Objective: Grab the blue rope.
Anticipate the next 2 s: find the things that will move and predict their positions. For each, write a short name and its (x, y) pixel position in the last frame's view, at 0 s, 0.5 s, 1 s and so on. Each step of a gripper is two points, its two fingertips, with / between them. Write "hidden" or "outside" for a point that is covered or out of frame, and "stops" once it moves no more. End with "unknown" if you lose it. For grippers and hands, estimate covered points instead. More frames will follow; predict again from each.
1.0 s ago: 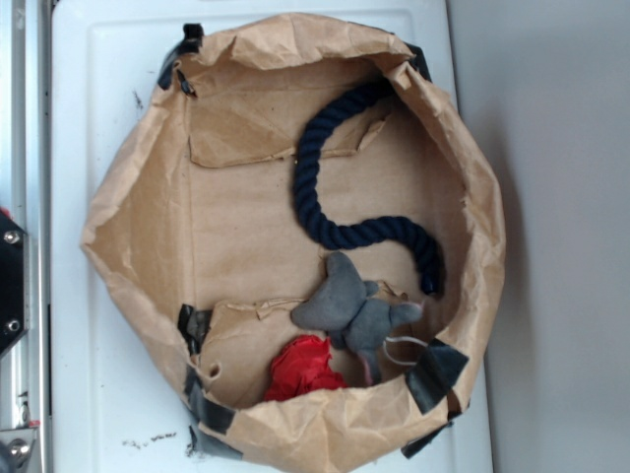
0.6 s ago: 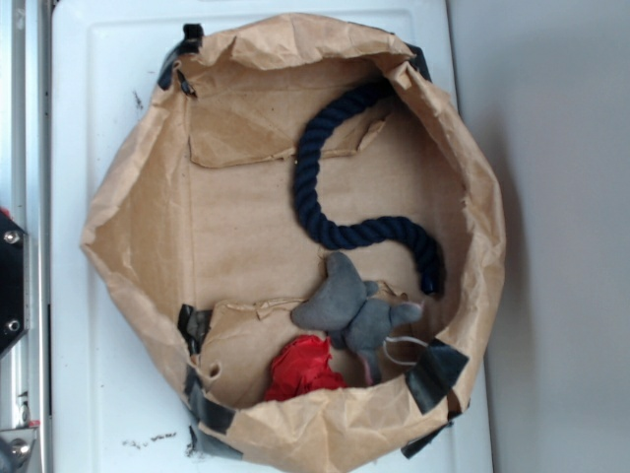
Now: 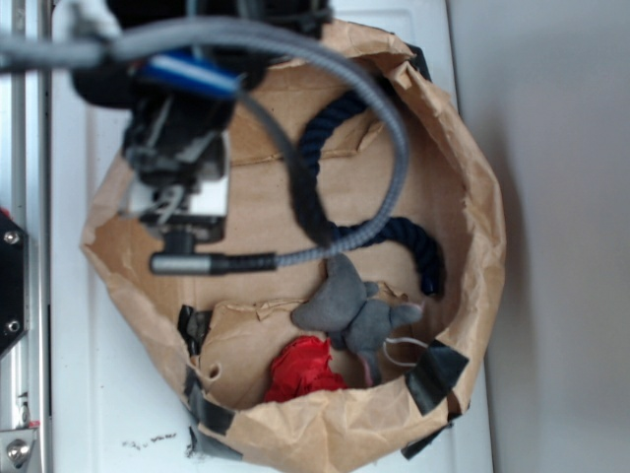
gray plush mouse: (352, 311) (352, 311) (352, 311) (363, 307) (375, 299)
black robot gripper: (261, 64)/(182, 54) (306, 90)/(236, 109) (333, 145)/(310, 211) (358, 177)/(345, 250) (363, 196)/(347, 239)

